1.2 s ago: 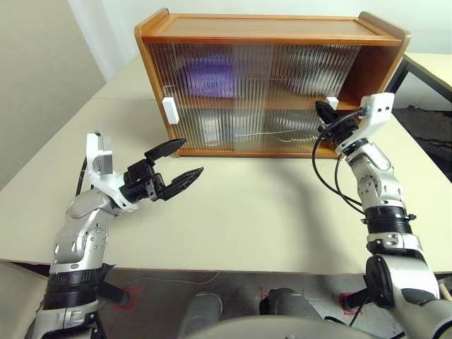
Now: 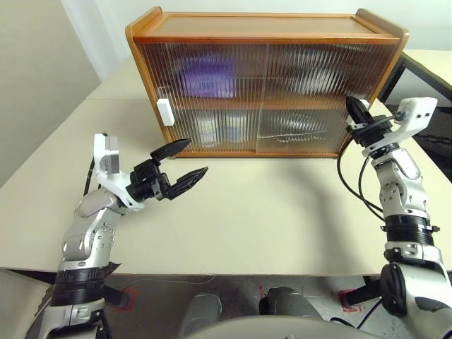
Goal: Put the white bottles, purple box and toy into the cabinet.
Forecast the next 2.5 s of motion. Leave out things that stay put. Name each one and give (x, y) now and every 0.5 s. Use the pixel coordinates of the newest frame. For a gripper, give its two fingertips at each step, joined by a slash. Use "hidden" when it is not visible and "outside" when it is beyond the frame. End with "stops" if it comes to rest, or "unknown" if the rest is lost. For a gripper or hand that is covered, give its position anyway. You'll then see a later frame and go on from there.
left gripper: (191, 140)/(208, 167) (154, 150)/(178, 169) (109, 162)/(140, 171) (104, 168)/(136, 173) (106, 167)/(140, 171) (103, 162)/(139, 166)
right gripper: (347, 97)/(352, 97) (355, 124)/(365, 121) (371, 158)/(389, 154) (381, 174)/(400, 171) (398, 182)/(419, 178) (408, 187)/(428, 183)

